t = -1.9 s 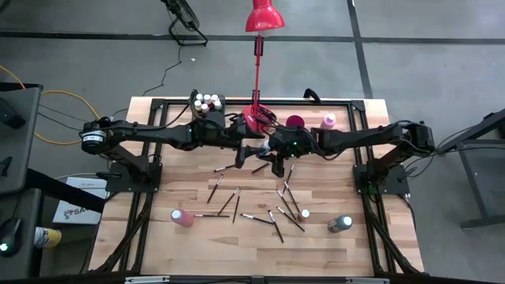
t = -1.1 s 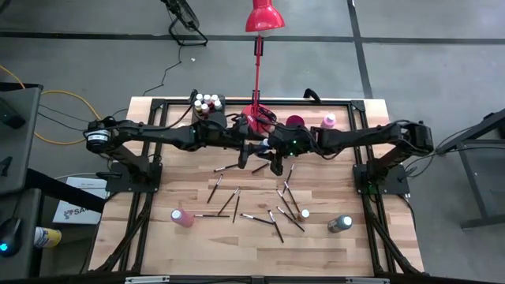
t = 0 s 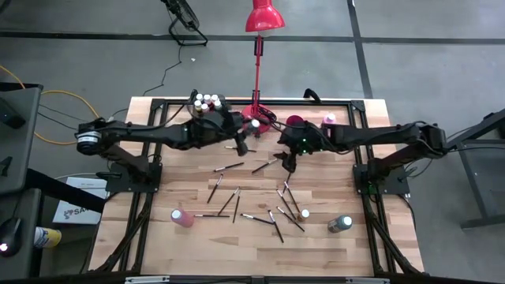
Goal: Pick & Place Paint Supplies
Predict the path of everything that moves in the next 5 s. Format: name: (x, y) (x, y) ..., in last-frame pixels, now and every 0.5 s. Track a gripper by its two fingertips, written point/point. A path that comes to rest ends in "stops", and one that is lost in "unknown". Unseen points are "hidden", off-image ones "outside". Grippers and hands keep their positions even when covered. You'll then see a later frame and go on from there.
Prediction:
teal paint bottle: (249, 129) (216, 119) (213, 116) (212, 116) (211, 116) (210, 114) (209, 113) (209, 116) stops
robot's left gripper: (255, 120)/(257, 125) (220, 109)/(225, 113) (214, 105)/(218, 107) (214, 107)/(219, 108) (211, 109)/(216, 111) (210, 103)/(215, 104) (208, 104)/(215, 105) (210, 100)/(218, 102) (223, 93)/(230, 97) (231, 96)/(236, 103) (239, 110)/(242, 117)
robot's right gripper: (274, 156)/(277, 144) (275, 154)/(279, 143) (275, 152)/(279, 140) (275, 151)/(279, 140) (275, 151)/(279, 139) (275, 151)/(279, 139) (275, 151)/(279, 139) (275, 151)/(279, 139) (283, 156)/(287, 145) (305, 181)/(308, 169) (316, 206)/(316, 193)

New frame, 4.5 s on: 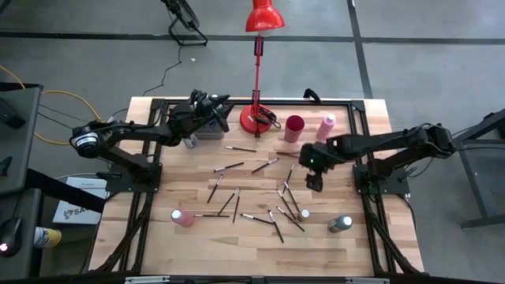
golden brown paint bottle: (303, 215) (303, 215) hidden hidden hidden hidden hidden (280, 170) (268, 159) (260, 150) (258, 147)
robot's left gripper: (231, 96)/(236, 103) (239, 110)/(242, 117) (242, 117)/(244, 124) (242, 118)/(244, 126) (242, 119)/(244, 127) (242, 119)/(244, 127) (251, 123)/(251, 131) (261, 126)/(261, 136) (263, 131)/(262, 143) (265, 130)/(265, 142) (265, 130)/(266, 140)
robot's right gripper: (305, 181)/(308, 169) (316, 206)/(316, 193) (310, 220)/(309, 206) (305, 224)/(305, 210) (299, 223)/(300, 212) (297, 223)/(298, 216) (288, 207)/(290, 202) (273, 177)/(275, 172) (259, 160)/(261, 155) (252, 156)/(253, 150) (252, 151)/(253, 146)

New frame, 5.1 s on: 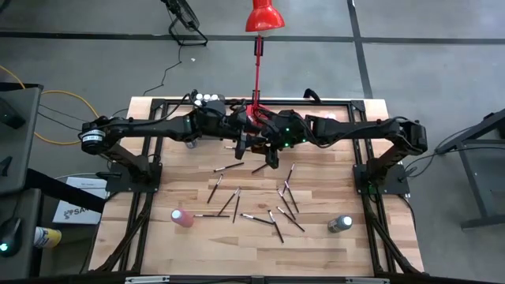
golden brown paint bottle: (257, 147) (258, 145) (239, 132) (220, 114) (205, 103) (195, 105) (194, 108) (194, 108) (198, 112) (199, 115) (199, 118)
robot's left gripper: (265, 131)/(266, 139) (265, 132)/(265, 138) (250, 119)/(252, 124) (222, 106)/(226, 110) (208, 91)/(211, 95) (196, 96)/(198, 101) (198, 101)/(200, 105) (193, 97)/(195, 101) (198, 101)/(201, 105) stops
robot's right gripper: (252, 151)/(253, 145) (254, 152)/(255, 144) (269, 150)/(272, 138) (274, 147)/(276, 135) (274, 141)/(278, 129) (274, 137)/(279, 126) (273, 135)/(279, 124) stops

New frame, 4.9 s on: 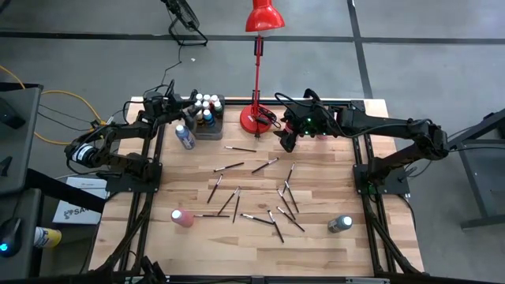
large periwinkle blue paint bottle: (185, 137) (185, 137) (185, 137) (185, 137) (185, 137) (185, 137) (185, 137) (186, 138) (187, 138) (188, 124) (204, 114)
robot's left gripper: (197, 101)/(202, 107) (205, 96)/(206, 103) (188, 107)/(190, 113) (169, 123)/(175, 132) (172, 124)/(179, 135) (176, 121)/(183, 131) (179, 124)/(185, 133) (181, 124)/(185, 132) (184, 127)/(187, 131) (184, 115)/(186, 120) (195, 97)/(196, 102)

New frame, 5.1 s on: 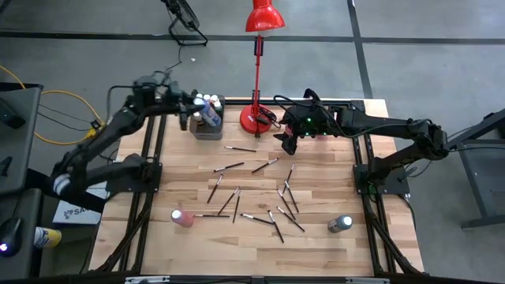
robot's left gripper: (203, 100)/(205, 105) (214, 103)/(217, 108) (218, 105)/(221, 110) (218, 100)/(221, 104) (217, 98)/(221, 105) (216, 92)/(221, 99) (213, 87)/(218, 95) (215, 89)/(220, 97) stops
robot's right gripper: (274, 135)/(279, 124) (274, 135)/(279, 124) (274, 135)/(280, 123) (274, 134)/(280, 123) (274, 134)/(280, 123) (282, 126)/(290, 116) (313, 126)/(325, 121) (322, 139)/(336, 140) (324, 141)/(336, 143) (326, 137)/(338, 139) (323, 131)/(335, 132)

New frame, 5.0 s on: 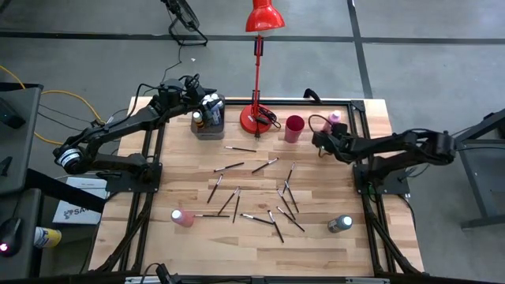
large light pink paint bottle: (331, 124) (333, 123) (337, 121) (335, 121) (330, 118) (326, 112) (323, 105) (309, 109) (280, 120) (251, 129) (241, 135)
robot's left gripper: (217, 91)/(221, 99) (217, 92)/(221, 100) (217, 92)/(221, 100) (217, 92)/(221, 100) (218, 93)/(222, 101) (220, 95)/(223, 103) (226, 102)/(228, 111) (237, 101)/(238, 112) (243, 105)/(243, 116) (245, 115)/(244, 127) (245, 120)/(244, 130)
robot's right gripper: (323, 131)/(335, 132) (325, 130)/(336, 132) (330, 126)/(339, 129) (329, 128)/(335, 129) (320, 130)/(326, 131) (318, 131)/(323, 131) (312, 118)/(317, 116) (304, 116)/(308, 112) (274, 133)/(277, 127) (249, 140)/(251, 133) (239, 147)/(241, 140)

